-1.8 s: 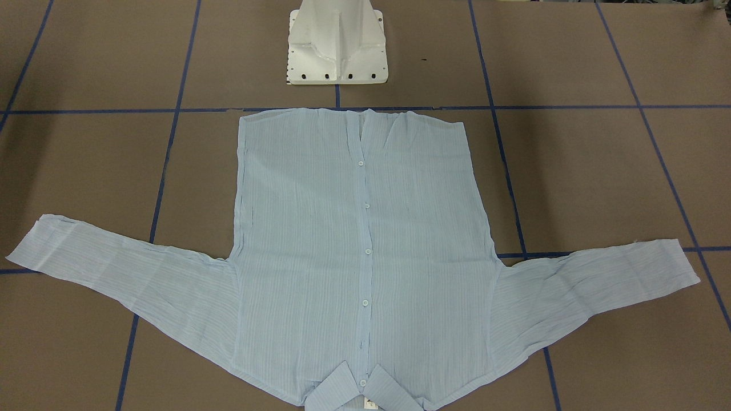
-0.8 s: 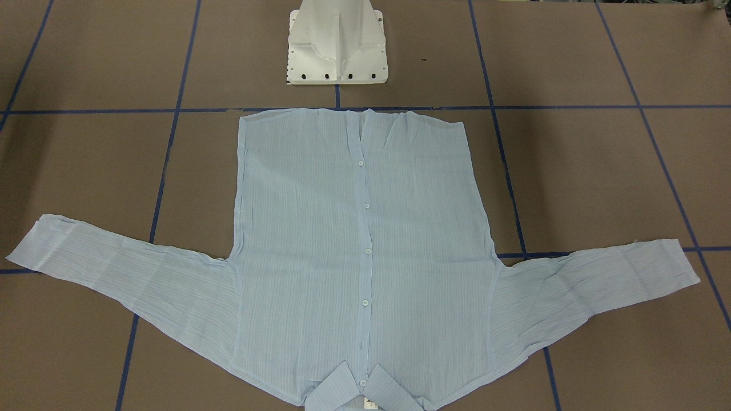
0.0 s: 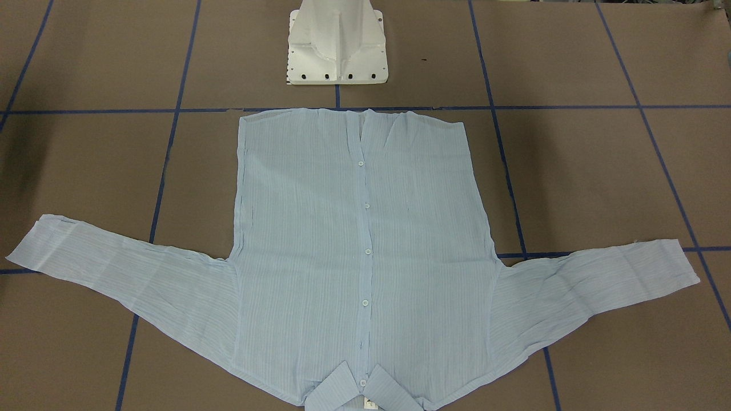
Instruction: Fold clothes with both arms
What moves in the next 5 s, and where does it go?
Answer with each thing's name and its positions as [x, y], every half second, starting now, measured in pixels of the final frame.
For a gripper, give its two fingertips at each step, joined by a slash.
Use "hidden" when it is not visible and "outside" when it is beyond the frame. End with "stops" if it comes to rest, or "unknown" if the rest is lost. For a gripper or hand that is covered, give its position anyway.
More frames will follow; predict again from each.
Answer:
light blue button-up shirt: [360, 271] [360, 271] [360, 271] [360, 271] [361, 271] [363, 271] [371, 272] [374, 272] [381, 271] [386, 270] [389, 270]
robot's right gripper: outside outside [28, 240]/outside [31, 245]/outside [24, 256]/[22, 256] [32, 259]/[32, 259] [107, 251]/[107, 251] [220, 247]/[220, 247] [293, 254]/[293, 254] [371, 269]/[370, 269] [408, 257]/[408, 257]

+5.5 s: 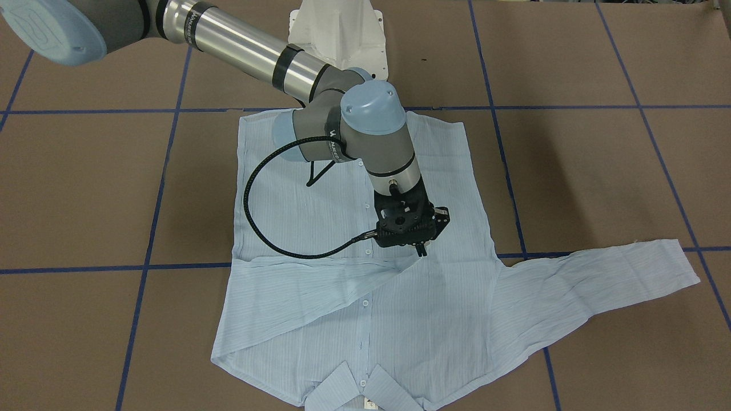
robot's left gripper: outside outside outside outside outside/[726, 223] [713, 232]/[680, 235] [702, 241]/[675, 247] [707, 247]/[683, 253] [701, 252]/[681, 257] [696, 252]/[677, 257] [692, 252]/[675, 257]
robot's right gripper: [422, 253]/[422, 253] [422, 271]/[422, 271] [441, 272]/[436, 273] [480, 261]/[438, 271] [444, 246]/[396, 251] [385, 234]/[337, 234] [337, 217]/[289, 220] stops

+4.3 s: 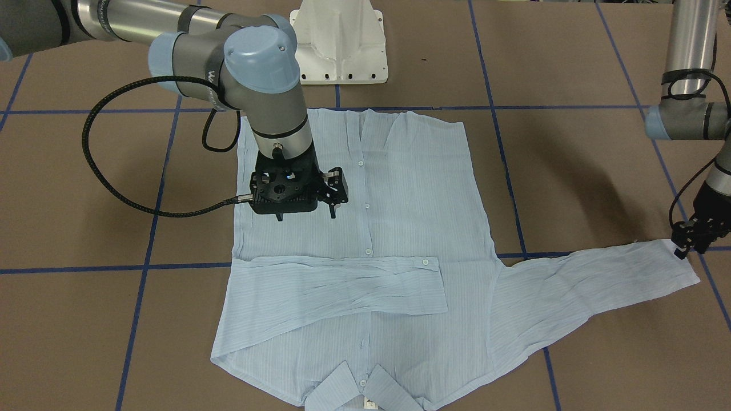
robot's left gripper: [698, 252]/[678, 257] [694, 252]/[676, 257] [690, 253]/[675, 257] [686, 254]/[677, 256] [686, 254]/[677, 256] [686, 254]/[677, 256] [686, 254]/[678, 256] [685, 254]/[678, 256] [682, 255]/[681, 255] [685, 254]/[678, 256] [694, 249]/[671, 255]

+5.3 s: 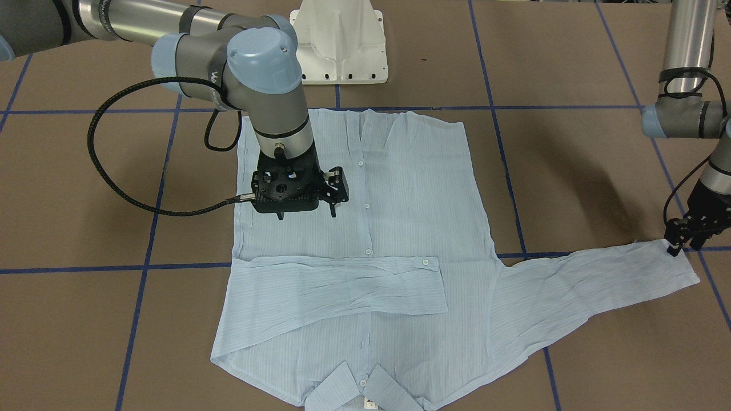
light blue button-up shirt: [392, 269] [392, 269] [392, 269] [393, 269] [394, 269] [392, 269] [383, 268] [374, 266] [367, 263] stops
robot's left gripper: [693, 249]/[671, 254] [690, 249]/[671, 254] [689, 249]/[670, 253] [682, 251]/[675, 253] [676, 253]/[676, 254] [662, 260]/[661, 261] [569, 267]/[568, 267] [428, 255]/[428, 255] [342, 263]/[342, 263] [327, 260]/[326, 260] [300, 229]/[282, 236]
robot's right gripper: [331, 214]/[284, 217] [330, 215]/[282, 217] [329, 215]/[281, 217] [328, 215]/[281, 218] [327, 216]/[279, 218] [314, 213]/[268, 215] [270, 215]/[223, 220] [221, 220]/[172, 226] [198, 214]/[149, 222] [193, 217]/[143, 224] [189, 219]/[139, 226]

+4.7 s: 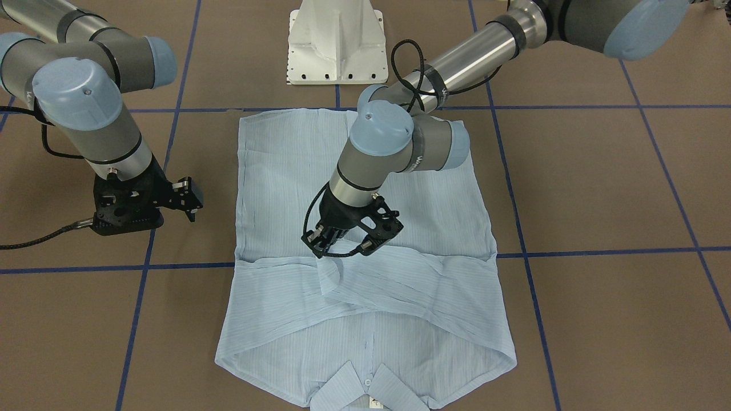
robot's left gripper: [309, 245]/[305, 247] [312, 224]/[282, 233] [359, 204]/[323, 210] [427, 170]/[389, 170] [464, 163]/[428, 161] [465, 160]/[427, 157] [461, 155]/[422, 152] [460, 155]/[421, 151] [460, 155]/[422, 152] [461, 157]/[423, 154] [471, 157]/[433, 155]
robot's right gripper: [190, 219]/[140, 226] [190, 219]/[140, 226] [212, 201]/[164, 207] [259, 155]/[217, 158] [264, 132]/[225, 134] [265, 123]/[229, 125] [258, 125]/[229, 125] [252, 124]/[231, 125] [250, 125]/[231, 125] [243, 124]/[242, 124] [248, 118]/[248, 118]

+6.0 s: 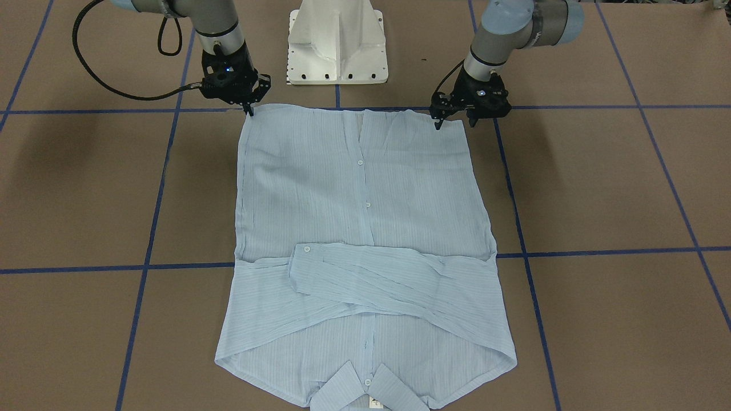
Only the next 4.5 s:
light blue button-up shirt: [364, 261] [364, 261] [364, 261] [364, 261] [364, 261] [364, 261] [364, 264] [364, 268] [365, 275] [367, 282]
robot's left gripper: [467, 125]/[436, 127] [470, 125]/[443, 127] [469, 126]/[447, 128] [468, 128]/[448, 131] [467, 131]/[450, 133] [462, 133]/[455, 134] [460, 134]/[460, 134] [465, 139]/[465, 139] [468, 145]/[467, 145] [499, 167]/[499, 167]
robot's right gripper: [251, 114]/[250, 114] [249, 116]/[248, 116] [247, 118]/[247, 118] [246, 119]/[245, 119] [244, 120]/[244, 120] [244, 121]/[243, 121] [243, 123]/[242, 123] [236, 131]/[235, 131] [231, 136]/[230, 136] [229, 151]/[229, 151]

